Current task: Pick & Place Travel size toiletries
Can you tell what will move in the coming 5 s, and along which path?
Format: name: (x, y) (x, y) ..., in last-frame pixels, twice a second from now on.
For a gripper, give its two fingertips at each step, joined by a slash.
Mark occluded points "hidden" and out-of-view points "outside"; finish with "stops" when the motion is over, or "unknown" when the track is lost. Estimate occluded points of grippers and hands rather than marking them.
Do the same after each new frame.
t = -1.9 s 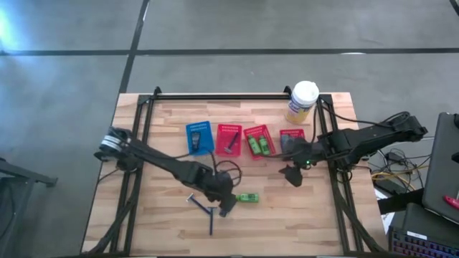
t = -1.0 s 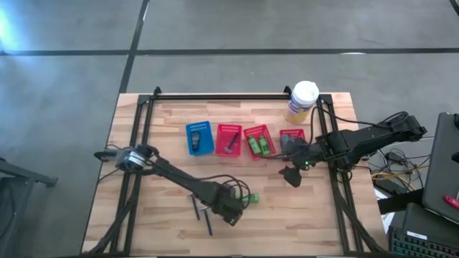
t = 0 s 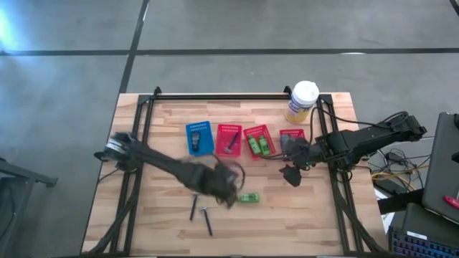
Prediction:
blue disposable razor: (194, 206) (194, 206) (194, 206) (194, 206) (194, 206) (194, 206) hidden (194, 206) hidden (215, 151) (216, 149)
robot's left gripper: (221, 185)/(226, 189) (232, 144)/(237, 145) (209, 140)/(214, 141) (199, 139)/(205, 138) (203, 145)/(211, 147) (181, 195)/(191, 198) (190, 204)/(200, 207) (193, 200)/(198, 202) (203, 187)/(204, 187) (214, 146)/(215, 146) (220, 145)/(220, 145)
robot's right gripper: (280, 171)/(284, 161) (278, 168)/(284, 156) (278, 165)/(283, 155) (278, 165)/(284, 154) (278, 166)/(284, 154) (279, 167)/(285, 154) (279, 168)/(286, 155) (280, 167)/(285, 155) (278, 169)/(283, 157) (246, 173)/(247, 161) (223, 167)/(227, 154)

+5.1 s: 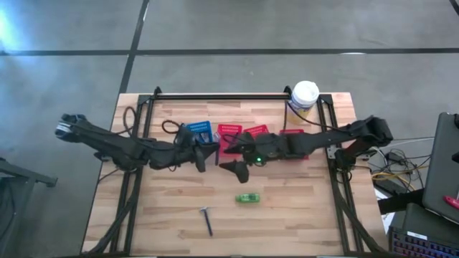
blue disposable razor: (217, 148) (215, 150) (215, 149) (214, 148) (214, 148) (216, 145) (230, 130) (229, 138) stops
robot's left gripper: (219, 143)/(219, 144) (217, 145)/(217, 146) (217, 143)/(217, 144) (217, 143)/(217, 144) (217, 143)/(217, 144) (215, 145)/(218, 150) (190, 148)/(198, 156) (188, 148)/(197, 156) (188, 148)/(197, 156) (186, 167)/(193, 176) (191, 197)/(203, 200)
robot's right gripper: (220, 165)/(224, 152) (218, 168)/(218, 156) (215, 164)/(214, 154) (212, 159)/(212, 152) (212, 155)/(212, 155) (214, 153)/(214, 153) (228, 136)/(228, 136) (228, 141)/(228, 141) (227, 146)/(230, 145) (231, 142)/(238, 138) (248, 157)/(257, 149)

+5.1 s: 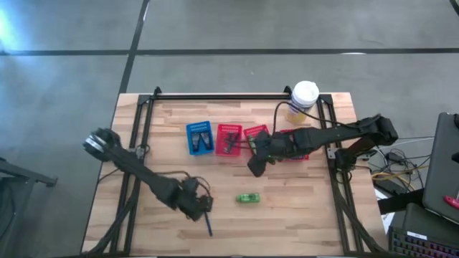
blue disposable razor: (207, 221) hidden hidden hidden hidden (223, 143) stops
robot's left gripper: (193, 202)/(206, 205) (199, 216)/(213, 218) (202, 216)/(211, 217) (206, 212)/(207, 213) (214, 171)/(215, 171) (224, 129)/(224, 130) (226, 135)/(228, 135) (227, 134)/(233, 136) (229, 171)/(231, 179) (230, 179)/(232, 193) (243, 191)/(243, 206)
robot's right gripper: (250, 160)/(259, 151) (253, 167)/(260, 155) (253, 167)/(260, 156) (254, 165)/(260, 155) (262, 159)/(267, 149) (269, 150)/(276, 142) (268, 149)/(275, 141) (270, 150)/(277, 143) (280, 175)/(281, 164) (281, 189)/(280, 173) (293, 190)/(294, 171)

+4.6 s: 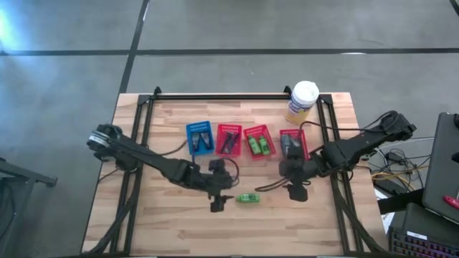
small green bottle: (247, 198) (247, 198) (248, 198) (248, 198) (248, 198) (249, 195) (251, 168) (252, 157) stops
robot's left gripper: (233, 182)/(234, 197) (244, 192)/(244, 208) (244, 192)/(244, 207) (245, 193)/(248, 207) (246, 193)/(247, 205) (247, 192)/(247, 199) (246, 163)/(248, 172) (245, 150)/(247, 160) stops
robot's right gripper: (283, 187)/(283, 170) (294, 191)/(295, 172) (295, 192)/(295, 173) (294, 191)/(295, 172) (294, 191)/(295, 172) (293, 190)/(295, 171) (276, 171)/(282, 161) (260, 158)/(265, 151) (250, 161)/(255, 153) (252, 160)/(256, 157) (250, 161)/(253, 158)

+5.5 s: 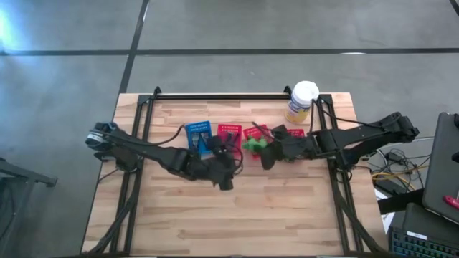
robot's left gripper: (237, 150)/(240, 164) (213, 154)/(220, 168) (197, 149)/(204, 161) (189, 143)/(195, 154) (198, 151)/(199, 163) (202, 118)/(203, 128) (178, 63)/(185, 68) (177, 40)/(186, 45) (174, 64)/(181, 73) (146, 81)/(156, 89) (134, 95)/(146, 101)
robot's right gripper: (255, 151)/(257, 149) (267, 143)/(270, 141) (259, 138)/(263, 136) (254, 141)/(263, 137) (242, 154)/(248, 146) (228, 124)/(232, 118) (253, 67)/(261, 62) (271, 42)/(281, 35) (269, 59)/(280, 52) (262, 63)/(274, 55) (262, 63)/(275, 53)

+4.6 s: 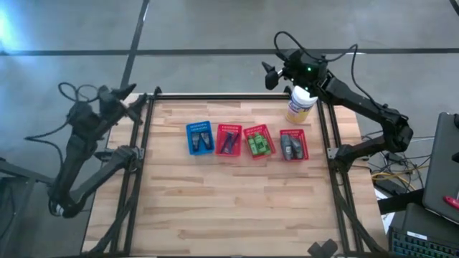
robot's left gripper: (144, 84)/(154, 92) (130, 97)/(142, 103) (118, 100)/(132, 99) (124, 110)/(136, 106) (102, 107)/(111, 99) (102, 107)/(112, 99) (126, 95)/(138, 95) (135, 101)/(146, 102) (129, 100)/(141, 101) stops
robot's right gripper: (262, 63)/(274, 54) (262, 63)/(275, 53) (262, 63)/(274, 54) (262, 63)/(275, 54) (262, 63)/(275, 54) (262, 63)/(274, 55) (263, 64)/(274, 58) (263, 67)/(272, 61) (264, 66)/(272, 61) (264, 65)/(272, 62) (290, 64)/(300, 59)

